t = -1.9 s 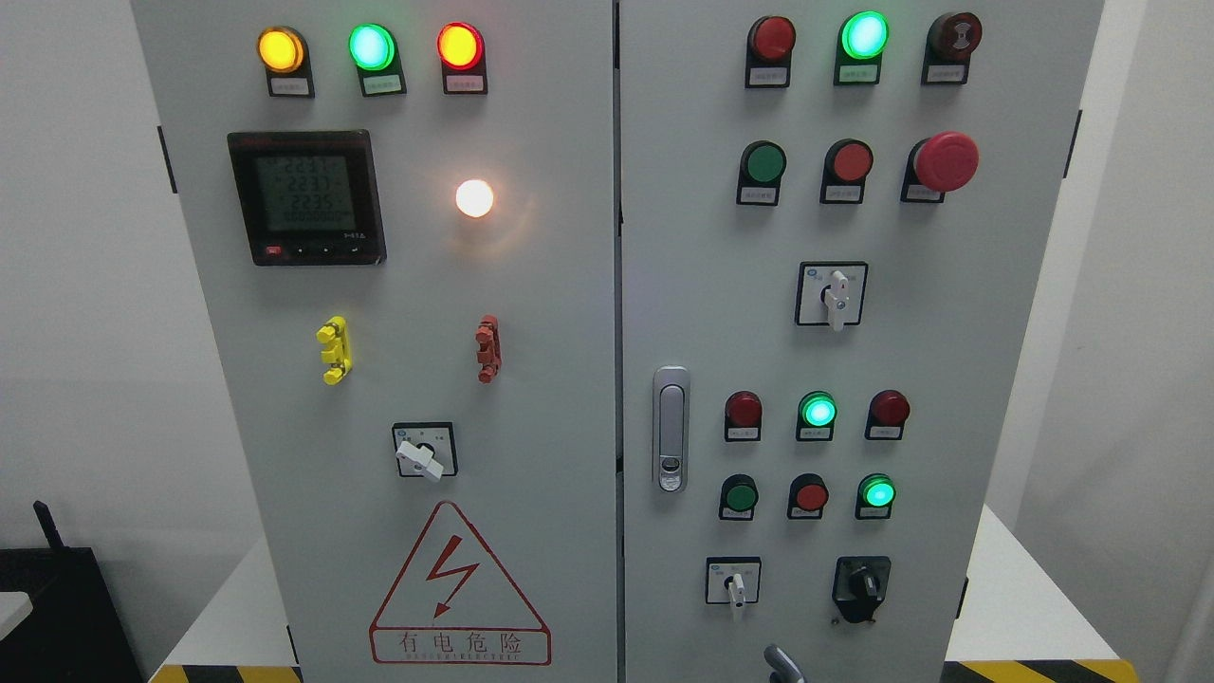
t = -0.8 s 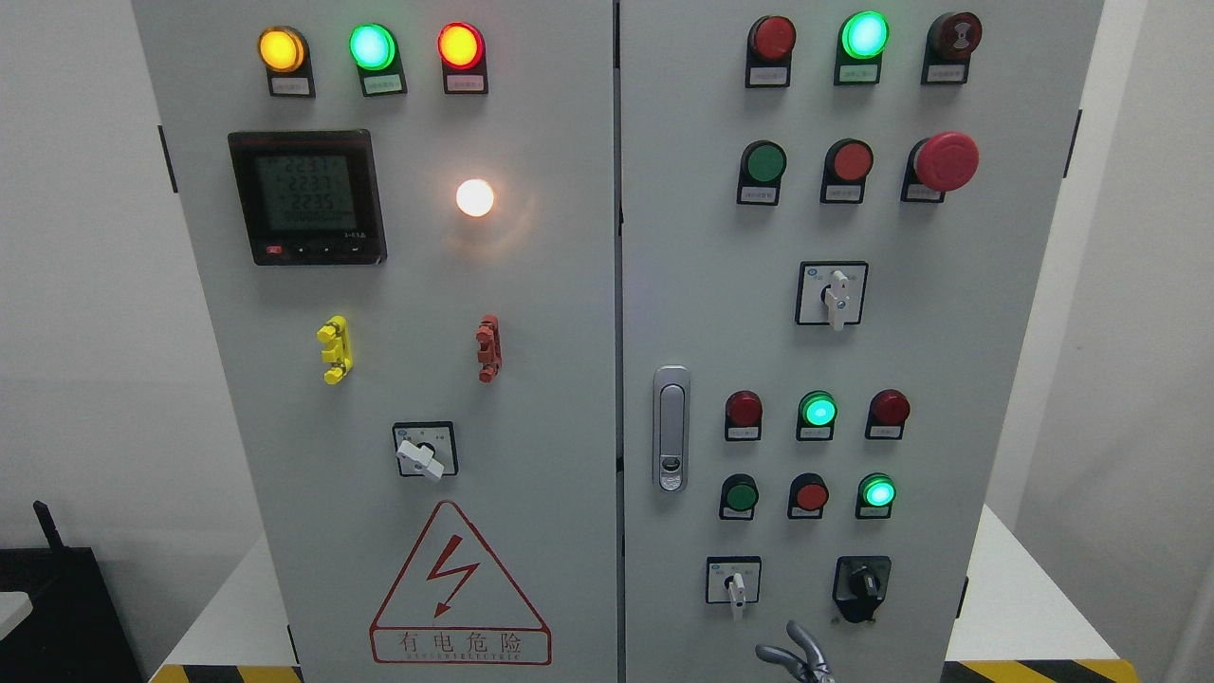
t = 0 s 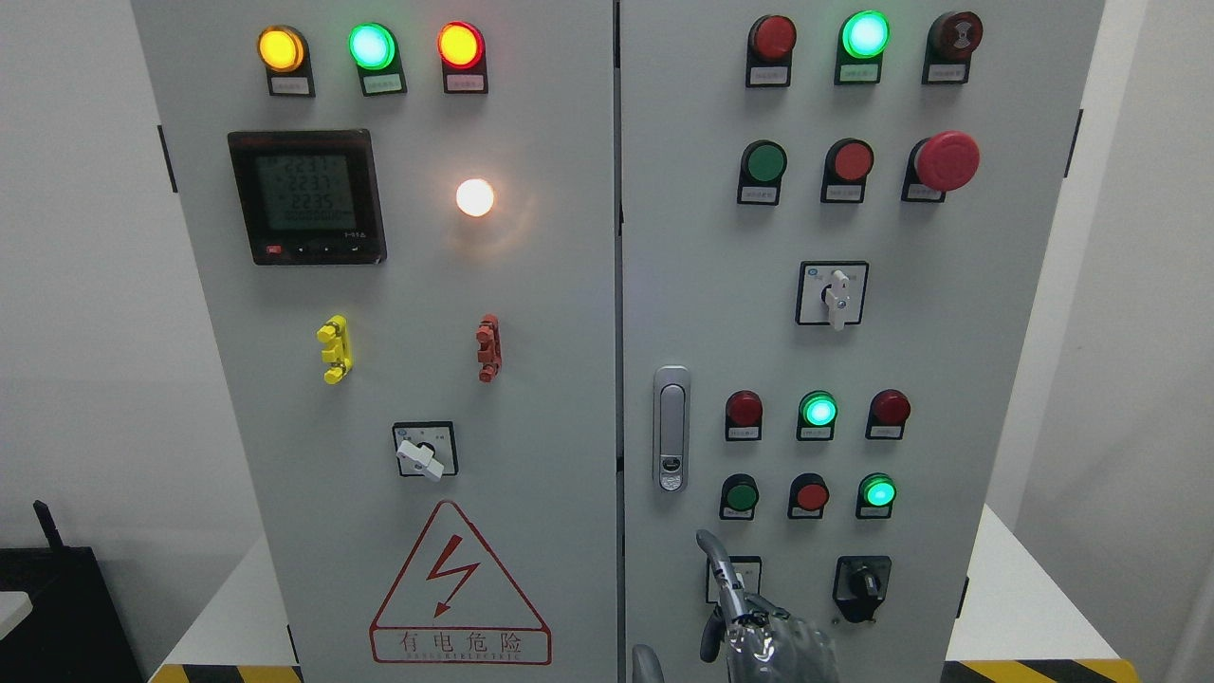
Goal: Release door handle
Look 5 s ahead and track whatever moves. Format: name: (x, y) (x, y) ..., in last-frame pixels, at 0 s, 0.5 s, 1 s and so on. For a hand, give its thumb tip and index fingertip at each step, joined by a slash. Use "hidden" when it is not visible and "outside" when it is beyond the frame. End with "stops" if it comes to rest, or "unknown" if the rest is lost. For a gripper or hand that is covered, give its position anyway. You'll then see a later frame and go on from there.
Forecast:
grey robot hand: (641, 651)/(702, 537) (626, 602)/(675, 488) (622, 592)/(670, 482) (626, 588)/(671, 482) (626, 584)/(671, 476) (628, 581)/(671, 476) (629, 588)/(671, 481) (630, 590)/(671, 482) (631, 585)/(674, 479) (632, 580)/(678, 476) (635, 575)/(679, 486)

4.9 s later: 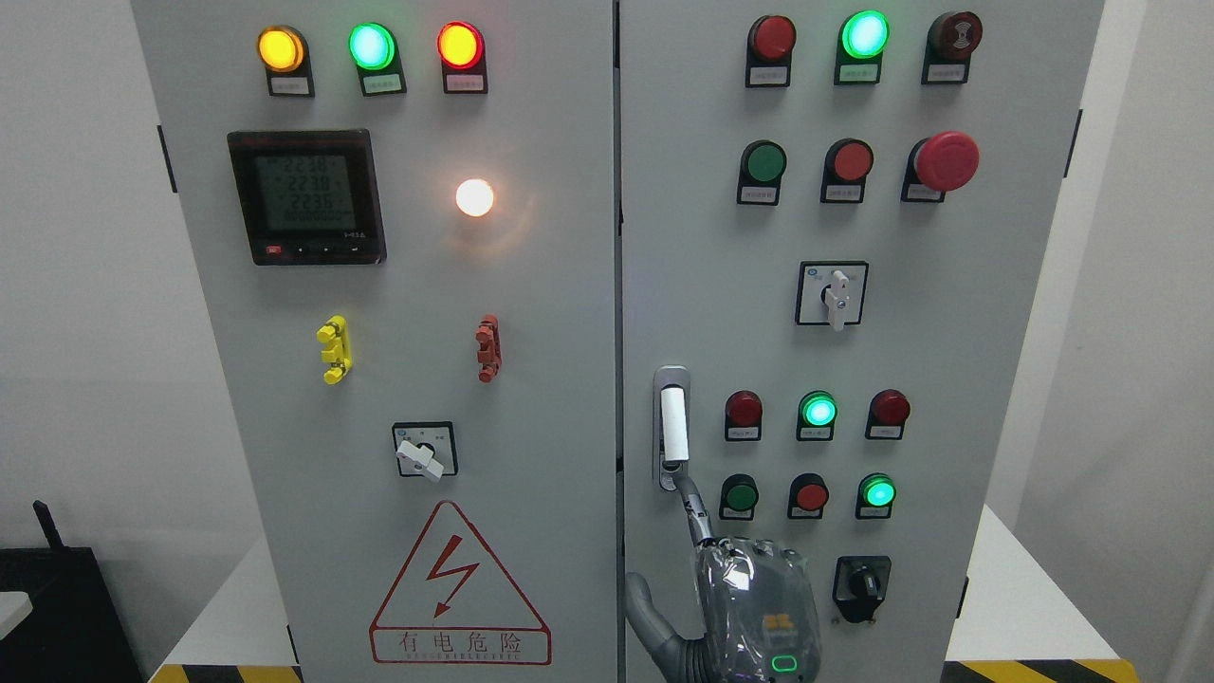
grey robot hand: (634, 577)/(679, 476) (641, 565)/(677, 533) (638, 551)/(687, 528) (640, 525)/(695, 507) (646, 493)/(702, 477) (653, 474)/(709, 462) (660, 461)/(715, 453) (662, 461)/(717, 453) stops

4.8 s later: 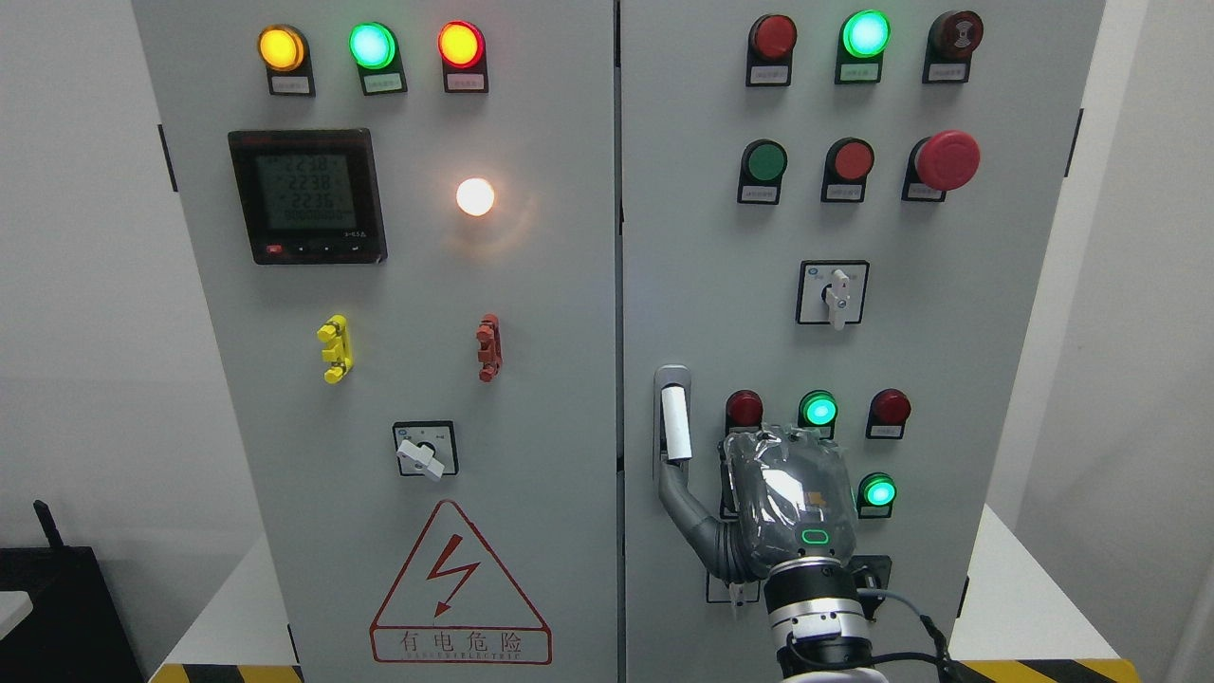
silver door handle lever: (675, 421) (676, 421) (677, 421) (679, 421) (685, 420) (690, 418) (692, 417) (693, 415) (696, 411) stops
grey robot hand: (668, 461)/(725, 452) (668, 461)/(725, 452) (669, 461)/(726, 452) (672, 459)/(729, 450) (679, 454)/(735, 445) (688, 450)/(740, 442) (695, 449)/(745, 442) (704, 444)/(753, 440) (711, 439)/(761, 434) (718, 433)/(767, 427) (723, 428)/(770, 421)

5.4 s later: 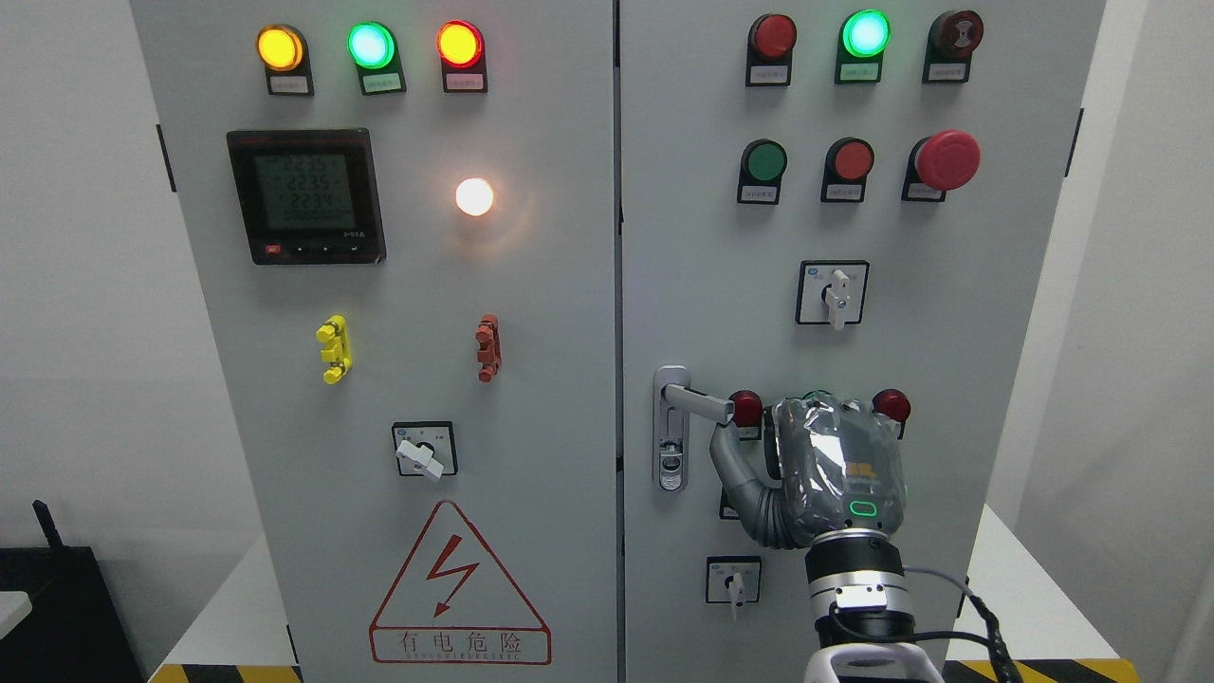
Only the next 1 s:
grey robot hand: (723, 427)/(772, 417) (729, 450)/(776, 442) (738, 479)/(782, 475)

